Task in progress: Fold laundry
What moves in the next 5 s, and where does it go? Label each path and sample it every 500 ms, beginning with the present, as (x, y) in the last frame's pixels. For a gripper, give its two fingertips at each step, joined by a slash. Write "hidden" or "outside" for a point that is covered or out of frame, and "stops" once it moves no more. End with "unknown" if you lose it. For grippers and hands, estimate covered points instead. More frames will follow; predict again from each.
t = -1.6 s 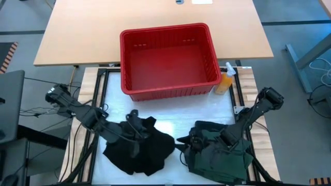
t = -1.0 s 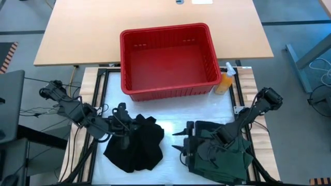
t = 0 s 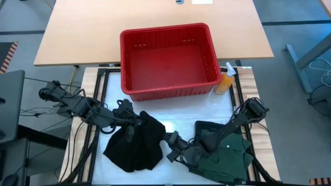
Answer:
black garment: (136, 144) (143, 141) (149, 138) (151, 138) (151, 138) (153, 141) (159, 139) (153, 111) (157, 127) (160, 139) (161, 140)
left gripper: (147, 121)/(146, 122) (141, 124)/(139, 128) (135, 128)/(132, 133) (132, 131)/(127, 137) (137, 125)/(132, 131) (142, 128)/(140, 131) (154, 126)/(153, 127) (126, 98)/(125, 100) (141, 111)/(140, 113) (147, 133)/(146, 135) (146, 133)/(145, 134)
right gripper: (160, 135)/(161, 137) (171, 126)/(171, 128) (181, 117)/(182, 119) (184, 123)/(185, 129) (183, 133)/(184, 137) (184, 138)/(185, 140) (190, 144)/(191, 146) (188, 147)/(189, 149) (180, 144)/(181, 154) (165, 119)/(164, 129) (164, 131)/(165, 133)

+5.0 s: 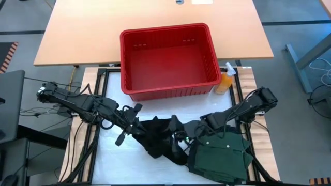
black garment: (161, 140) (164, 140) (168, 140) (171, 140) stops
left gripper: (146, 133)/(145, 134) (144, 129)/(143, 132) (146, 129)/(142, 134) (153, 132)/(147, 140) (160, 131)/(155, 140) (165, 127)/(161, 135) (166, 128)/(164, 131) (159, 125)/(158, 126) (148, 118)/(147, 119) (146, 116)/(145, 118) (157, 122)/(156, 123)
right gripper: (164, 131)/(165, 133) (177, 134)/(178, 136) (189, 136)/(190, 138) (195, 138)/(197, 140) (197, 139)/(198, 141) (197, 139)/(198, 142) (197, 139)/(198, 141) (197, 138)/(198, 140) (197, 138)/(198, 140) (197, 138)/(198, 140) (198, 141)/(199, 143)

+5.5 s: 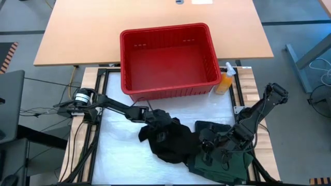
black garment: (171, 141) (171, 140) (163, 132) (159, 135) (157, 136) (157, 136) (157, 134) (158, 133) (153, 130) (149, 126) (152, 127)
left gripper: (169, 128)/(168, 129) (167, 123)/(166, 124) (136, 119)/(134, 121) (133, 128)/(132, 130) (132, 134)/(131, 136) (132, 135)/(131, 136) (134, 136)/(133, 138) (136, 137)/(135, 139) (124, 130)/(122, 132) (110, 112)/(108, 114) (118, 99)/(118, 101)
right gripper: (199, 143)/(200, 145) (199, 143)/(200, 145) (181, 131)/(182, 135) (181, 129)/(180, 136) (173, 129)/(171, 137) (160, 132)/(158, 140) (158, 136)/(157, 141) (155, 139)/(155, 143) (160, 130)/(161, 132) (171, 109)/(172, 111) (177, 111)/(178, 116)

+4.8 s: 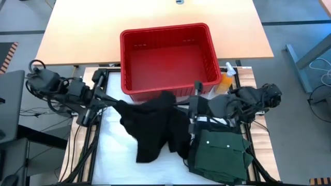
black garment: (155, 125) (148, 130) (148, 129) (148, 125) (147, 121) (146, 116) (142, 105) (143, 107) (148, 119) (151, 129) (151, 131)
left gripper: (118, 102)/(117, 104) (118, 93)/(118, 95) (119, 96)/(119, 98) (114, 91)/(113, 93) (106, 85)/(105, 87) (99, 79)/(98, 81) (100, 81)/(99, 83) (103, 95)/(103, 97) (109, 120)/(108, 122) (114, 138)/(111, 141) (117, 138)/(114, 141)
right gripper: (173, 104)/(174, 107) (183, 122)/(184, 129) (185, 132)/(186, 136) (185, 128)/(187, 130) (185, 120)/(186, 122) (185, 112)/(186, 114) (183, 110)/(183, 112) (183, 110)/(184, 113) (185, 113)/(186, 117) (186, 114)/(188, 119) (184, 117)/(186, 119)

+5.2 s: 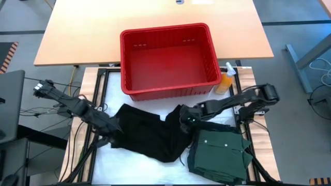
black garment: (151, 133) (151, 129) (149, 120) (149, 113) (154, 119) (158, 120) (161, 122) (162, 123) (160, 125) (156, 126) (154, 125)
left gripper: (118, 138)/(117, 139) (106, 112)/(105, 113) (101, 95)/(100, 97) (99, 84)/(98, 86) (104, 100)/(103, 102) (104, 119)/(103, 121) (105, 130)/(101, 134) (105, 137)/(102, 141) (103, 136)/(101, 137) (97, 123)/(96, 124) (94, 112)/(93, 114)
right gripper: (184, 119)/(185, 121) (196, 100)/(197, 102) (208, 107)/(209, 109) (215, 114)/(216, 116) (205, 125)/(206, 127) (211, 127)/(212, 129) (211, 129)/(212, 131) (213, 129)/(214, 131) (210, 124)/(211, 128) (197, 115)/(199, 122) (190, 117)/(194, 124)

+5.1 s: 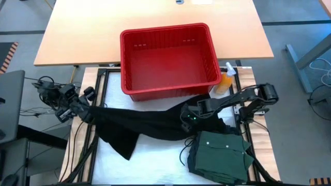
black garment: (154, 125) (154, 125) (143, 115) (148, 114) (156, 116) (159, 117) (159, 117) (154, 114) (153, 113) (157, 117) (129, 112)
left gripper: (94, 110)/(93, 112) (98, 107)/(97, 109) (90, 86)/(89, 88) (94, 93)/(93, 95) (101, 106)/(100, 107) (113, 112)/(112, 114) (114, 108)/(113, 110) (102, 97)/(101, 99) (95, 94)/(94, 95) (103, 98)/(102, 100) (67, 86)/(66, 87)
right gripper: (189, 118)/(193, 125) (194, 128)/(196, 129) (191, 125)/(192, 127) (191, 123)/(192, 125) (193, 122)/(194, 124) (195, 128)/(197, 130) (192, 129)/(194, 131) (200, 121)/(201, 123) (207, 122)/(208, 124) (206, 125)/(207, 127) (200, 107)/(200, 110)

